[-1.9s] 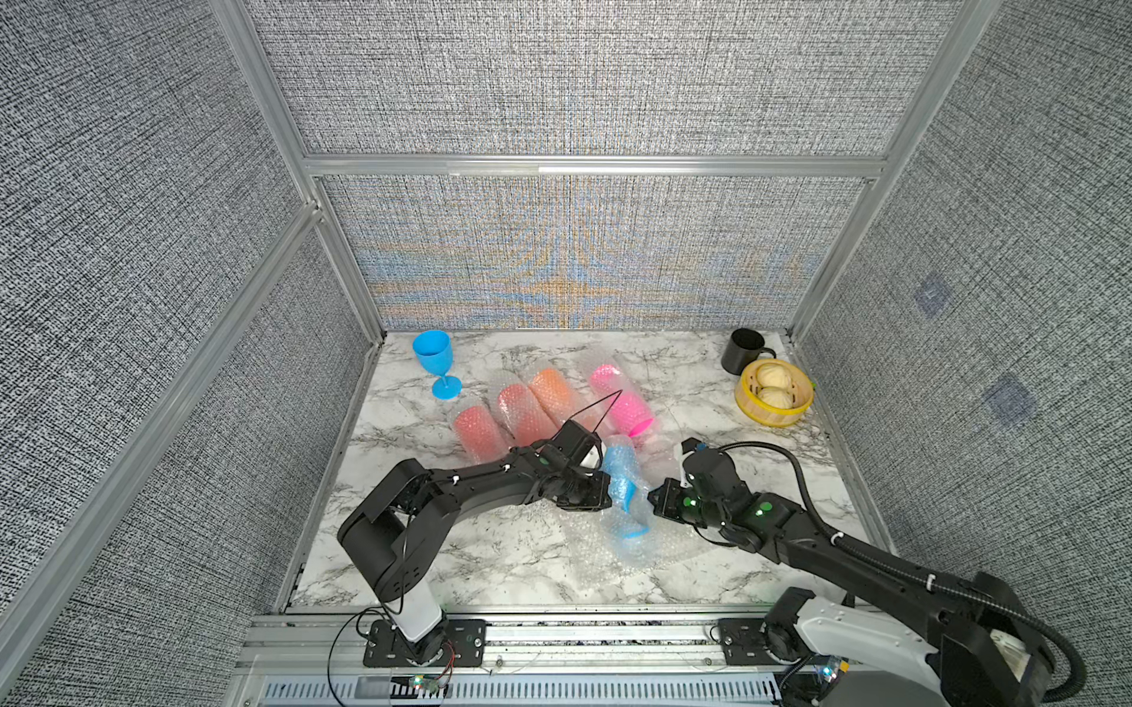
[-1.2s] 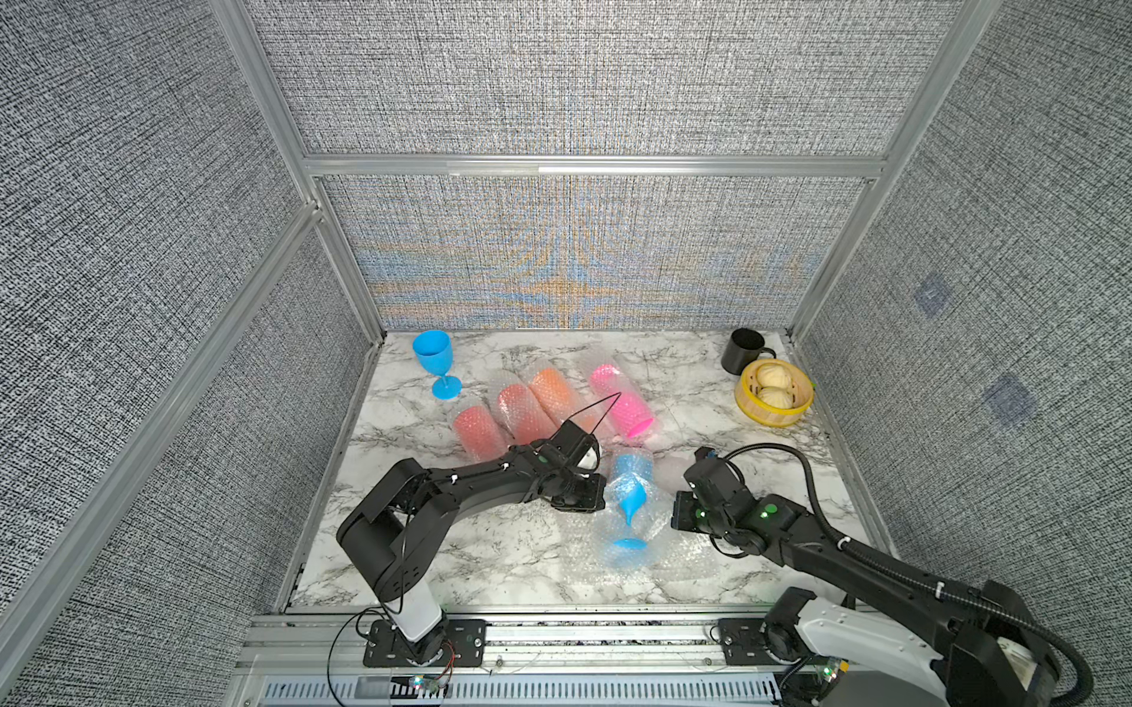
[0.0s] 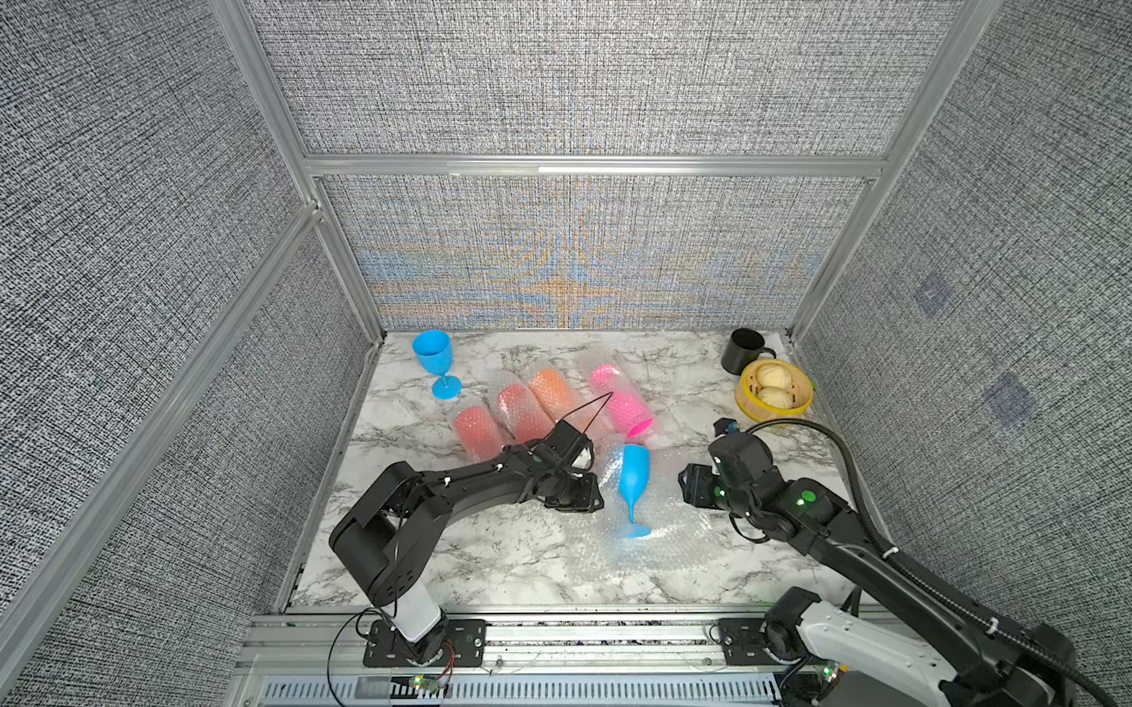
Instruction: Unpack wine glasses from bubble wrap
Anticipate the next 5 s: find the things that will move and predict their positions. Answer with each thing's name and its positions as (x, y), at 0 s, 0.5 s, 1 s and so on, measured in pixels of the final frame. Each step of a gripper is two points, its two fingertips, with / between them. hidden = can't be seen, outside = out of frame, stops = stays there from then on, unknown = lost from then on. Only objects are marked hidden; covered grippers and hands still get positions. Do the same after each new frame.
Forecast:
blue wine glass: (635, 483) (636, 486) (630, 486) (630, 486) (632, 479) (634, 460) (619, 465) (616, 466) (614, 469) (605, 455) (550, 380)
robot's left gripper: (590, 506)/(603, 506) (551, 480)/(575, 481) (517, 460)/(543, 461) (520, 459)/(546, 461) (519, 458)/(545, 460) (538, 448)/(562, 443) (589, 445)/(601, 429) (584, 441)/(596, 433) (580, 457)/(584, 456) (579, 445)/(579, 445) (510, 373)/(511, 373)
robot's right gripper: (679, 478)/(705, 480) (638, 489)/(662, 489) (618, 487)/(649, 491) (621, 498)/(648, 503) (627, 507)/(634, 508) (635, 492)/(638, 491) (625, 496)/(627, 493) (627, 487)/(629, 484) (626, 490)/(629, 487) (617, 495)/(631, 473) (616, 487)/(640, 453)

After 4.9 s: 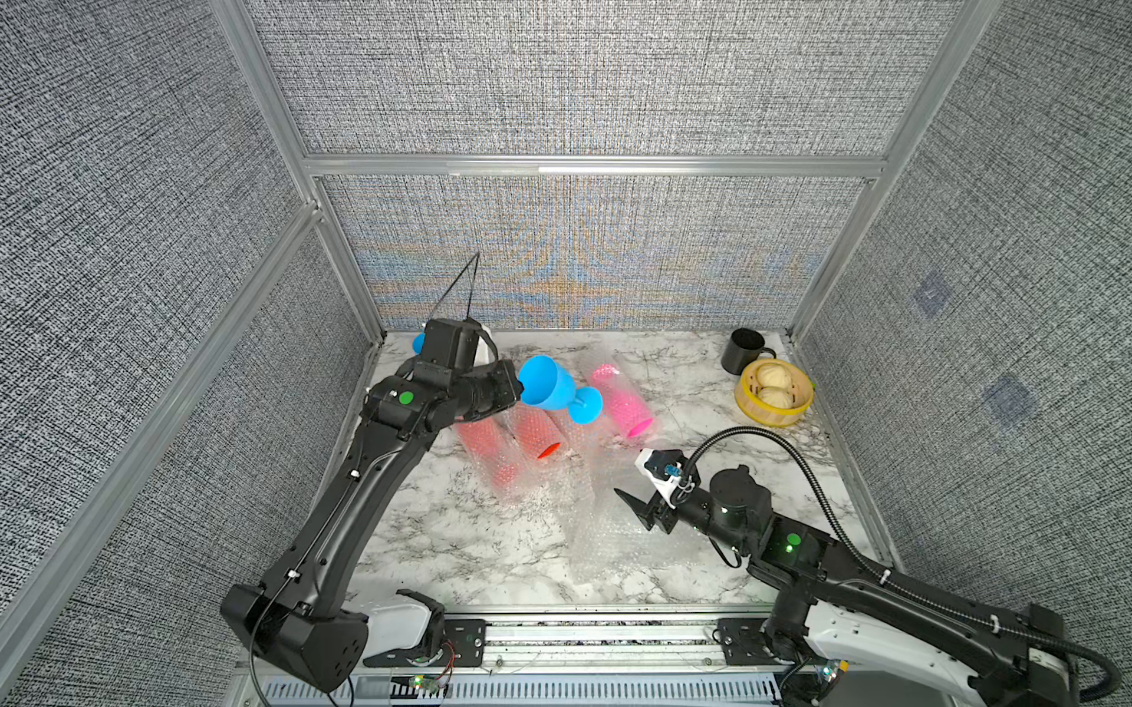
blue wine glass: (557, 389) (502, 323) (490, 325) (486, 346) (483, 355) stops
pink wine glass: (621, 403) (621, 403) (621, 403) (621, 403) (621, 403) (621, 403) (621, 403) (621, 403) (622, 403) (632, 426) (643, 455)
clear bubble wrap sheet: (617, 398) (617, 398) (617, 398) (617, 398) (617, 398) (617, 398) (617, 398) (617, 398) (620, 399) (630, 421) (641, 448)
robot's left gripper: (519, 385)/(520, 385) (468, 317)/(469, 317) (467, 327)/(467, 327) (464, 346)/(465, 346) (462, 353)/(462, 352) (460, 355)/(468, 348) (451, 335)/(468, 320) (526, 382)/(545, 371) (560, 433)/(578, 430) (569, 434)/(586, 431) (558, 412)/(577, 409)
robot's right gripper: (616, 489)/(640, 454) (609, 481)/(633, 453) (611, 484)/(637, 464) (615, 484)/(643, 465) (620, 482)/(648, 464) (623, 480)/(652, 463) (631, 473)/(662, 456) (632, 396)/(670, 391) (610, 401)/(643, 393) (611, 422)/(640, 414) (623, 386)/(652, 381)

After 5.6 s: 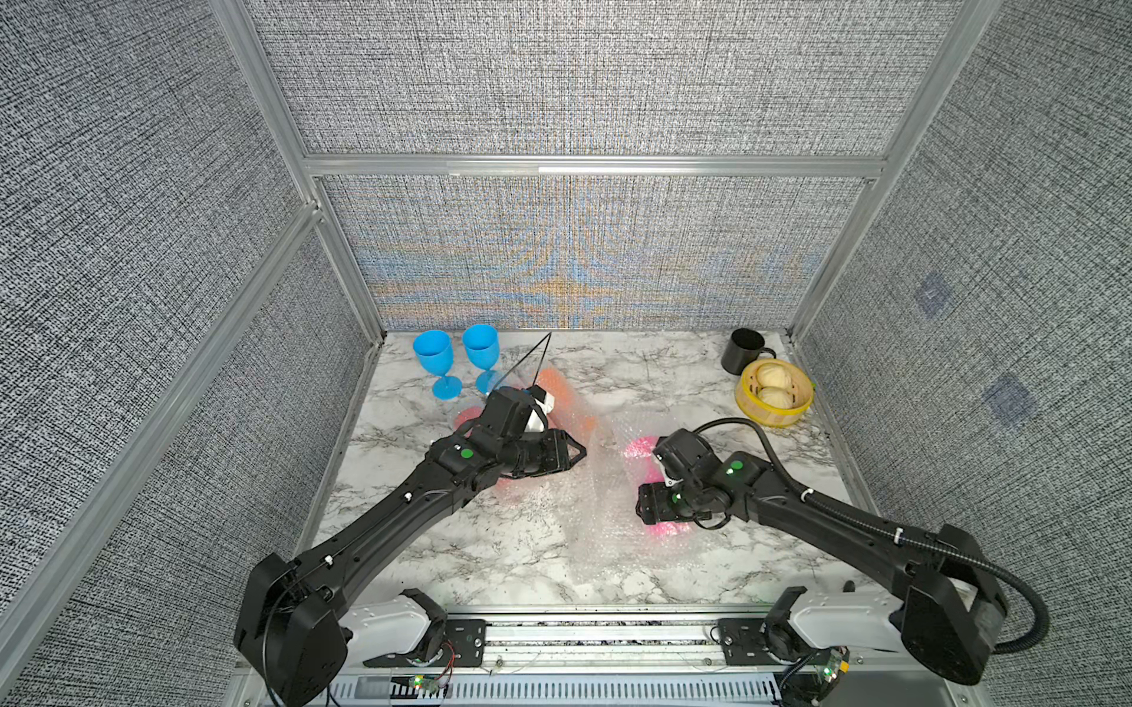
robot's left gripper: (569, 457)/(585, 452) (572, 464)/(588, 461) (585, 468)/(601, 465) (606, 474)/(623, 473) (604, 477)/(621, 476) (602, 478)/(620, 478) (618, 486)/(636, 486) (634, 498)/(652, 500) stops
robot's right gripper: (639, 510)/(675, 508) (626, 502)/(669, 501) (643, 499)/(678, 503) (661, 491)/(679, 495) (661, 489)/(674, 491) (669, 494)/(678, 495) (671, 492)/(679, 493) (678, 510)/(681, 511) (653, 506)/(656, 506) (681, 502)/(684, 502) (676, 519)/(678, 519)

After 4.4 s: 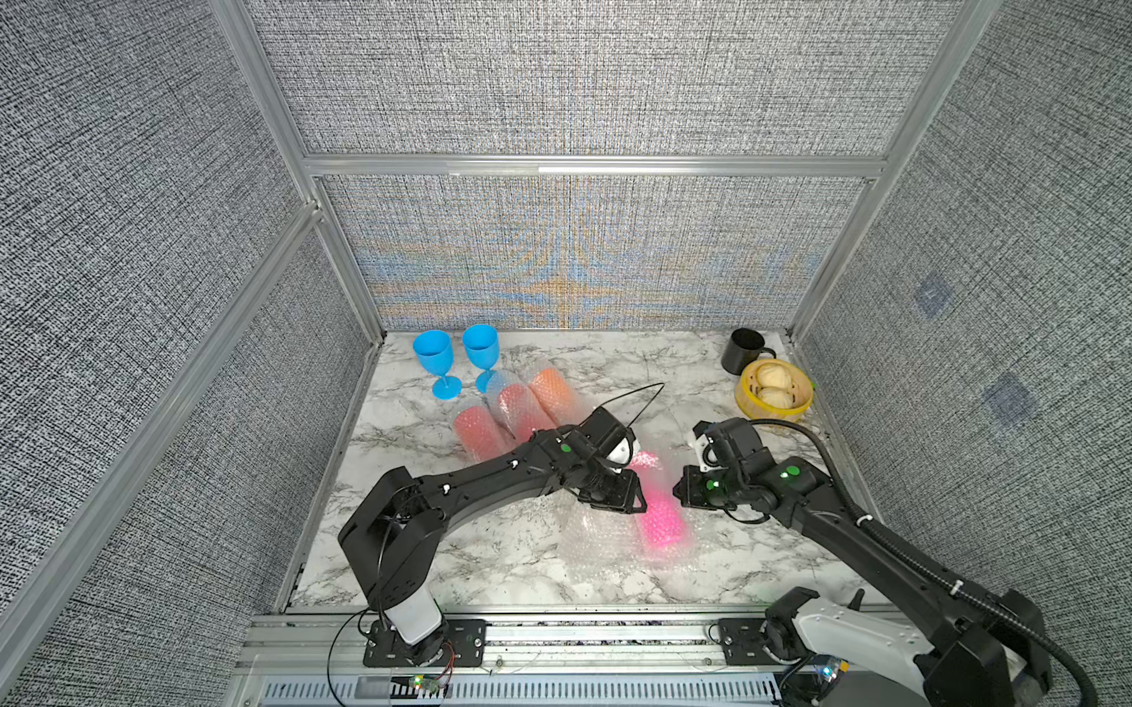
pink wine glass: (656, 506) (654, 506) (639, 507) (639, 509) (640, 509) (637, 510) (634, 511) (635, 510) (633, 508) (631, 501) (628, 497)
clear bubble wrap sheet: (656, 500) (654, 502) (646, 504) (646, 506) (645, 506) (644, 506) (642, 506) (642, 505) (640, 502) (637, 498) (633, 495)
robot's left gripper: (629, 507)/(646, 509) (634, 501)/(651, 503) (631, 505)/(648, 507) (633, 512)/(648, 514) (632, 510)/(646, 513) (605, 504)/(628, 507) (614, 505)/(637, 504) (621, 502)/(636, 500) (622, 492)/(623, 492) (616, 486)/(617, 486) (610, 482)/(611, 481)
robot's right gripper: (673, 492)/(676, 493) (681, 522)/(684, 523) (664, 517)/(666, 518) (655, 502)/(668, 504) (649, 504)/(658, 505) (653, 498)/(653, 498) (643, 502)/(643, 502) (639, 501)/(640, 501) (644, 497)/(645, 497) (658, 497)/(659, 497) (660, 495)/(660, 495)

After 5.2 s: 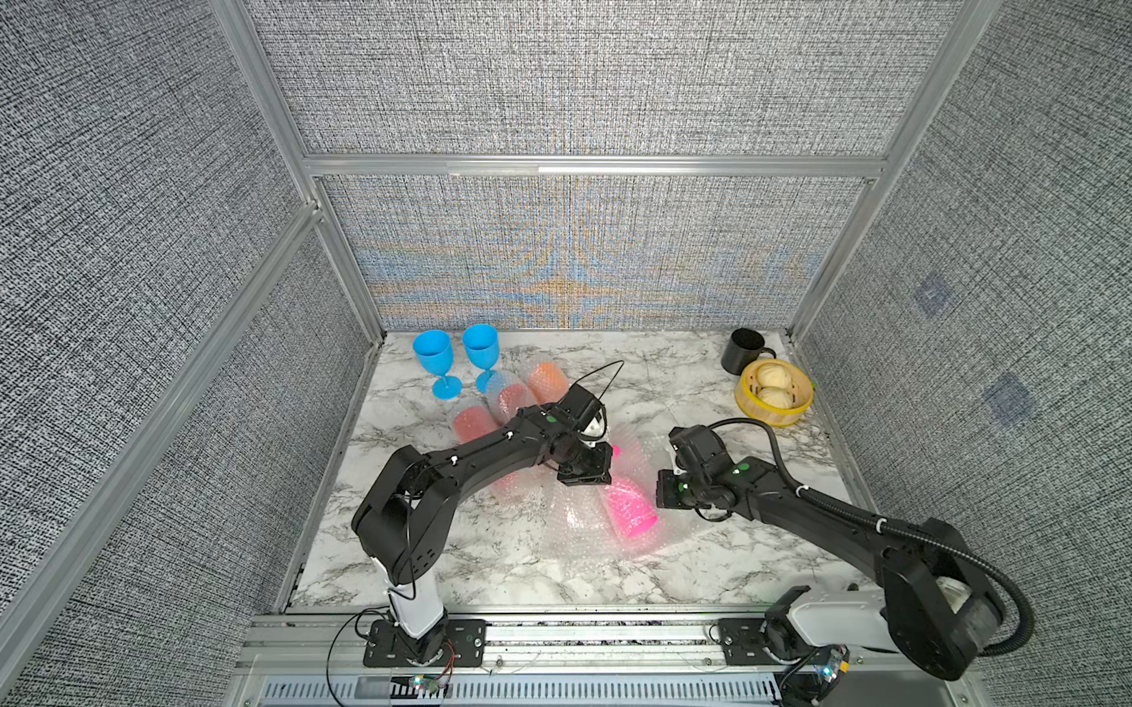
pink wine glass: (626, 497) (624, 495) (642, 498) (630, 497) (627, 497) (628, 497) (631, 490) (634, 481) (638, 472) (645, 423) (651, 384)
robot's left gripper: (607, 481)/(608, 481) (596, 480)/(597, 480) (585, 479)/(588, 478) (568, 458)/(589, 458) (592, 478)/(611, 481) (588, 467)/(606, 470) (602, 434)/(618, 448) (606, 437)/(617, 449) (611, 442)/(612, 443) (598, 400)/(599, 399) (606, 397)/(607, 397)
robot's right gripper: (660, 494)/(661, 494) (665, 491)/(665, 491) (672, 497)/(672, 497) (666, 490)/(666, 490) (659, 467)/(681, 468) (648, 523)/(664, 504) (643, 507)/(660, 488) (651, 506)/(668, 488) (661, 489)/(679, 475) (671, 459)/(690, 453) (692, 408)/(706, 415)

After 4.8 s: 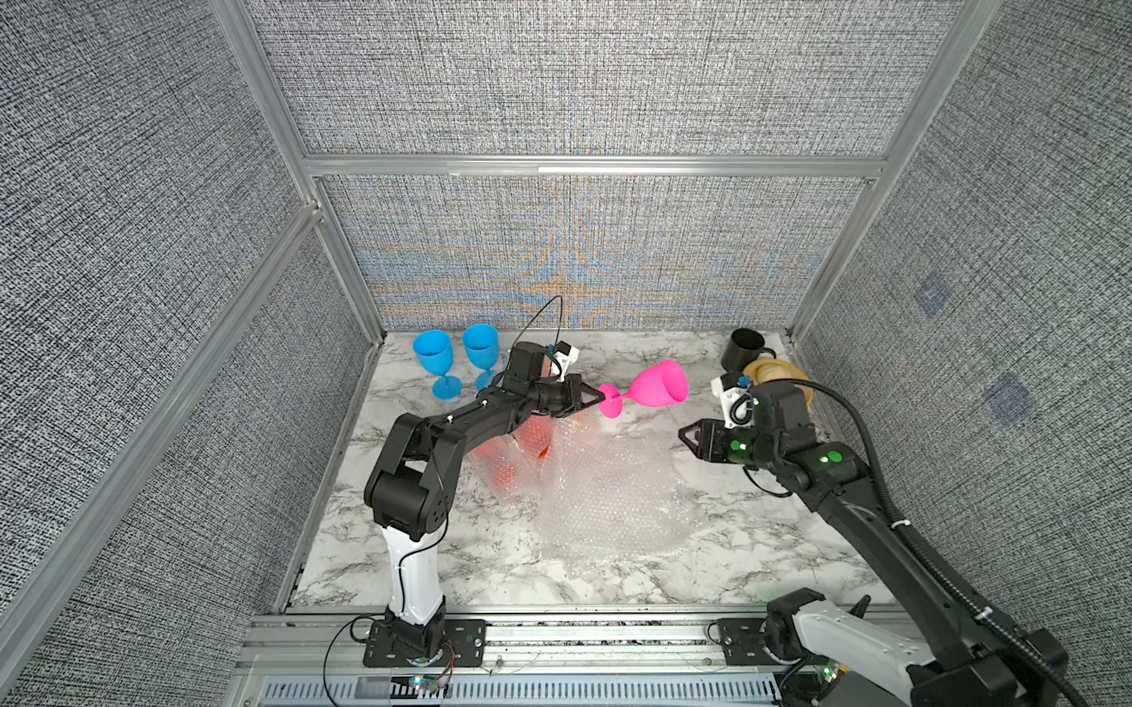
pink wine glass: (649, 387) (653, 378) (654, 378) (666, 382) (692, 391) (699, 353) (713, 343) (715, 352) stops
robot's left gripper: (604, 398)/(604, 397) (608, 393)/(609, 393) (610, 395)/(611, 395) (598, 390)/(608, 383) (579, 355)/(593, 351) (538, 384)/(557, 385) (542, 385)/(561, 386) (545, 384)/(563, 385) (546, 382)/(563, 382) (517, 383)/(539, 380) (442, 443)/(483, 416)
robot's right gripper: (680, 432)/(695, 434) (691, 382)/(702, 391) (685, 378)/(687, 380) (699, 394)/(700, 394) (728, 404)/(729, 404) (727, 349)/(728, 349) (742, 338)/(743, 338) (742, 346)/(742, 347) (735, 339)/(749, 345) (745, 317)/(770, 326) (689, 396)/(716, 400)

